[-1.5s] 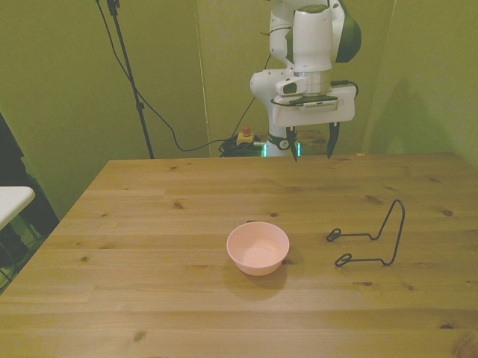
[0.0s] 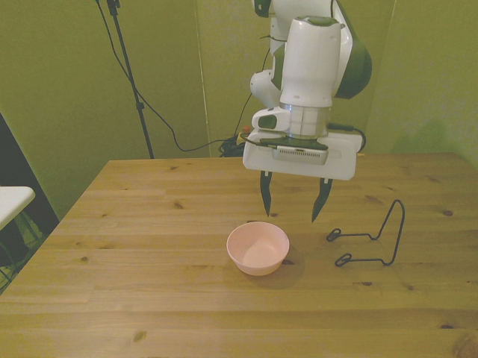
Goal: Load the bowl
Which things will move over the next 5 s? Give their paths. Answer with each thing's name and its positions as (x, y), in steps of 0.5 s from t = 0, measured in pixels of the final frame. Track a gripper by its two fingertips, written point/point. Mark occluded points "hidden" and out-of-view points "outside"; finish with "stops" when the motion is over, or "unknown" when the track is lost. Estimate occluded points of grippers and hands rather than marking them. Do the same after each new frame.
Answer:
pink bowl: (258, 248) (258, 248) (258, 248) (258, 248) (253, 246) (263, 224) (311, 199) (353, 206) (368, 210) (373, 219) (378, 225)
robot gripper: (268, 217)/(312, 222) (271, 240)/(311, 246) (269, 250)/(305, 257) (274, 254)/(295, 259) (276, 254)/(284, 256) (287, 219)/(293, 225) (333, 187)/(341, 193) (374, 192)/(383, 195) (386, 193)/(395, 194) (387, 201)/(397, 200) (391, 207)/(401, 206)

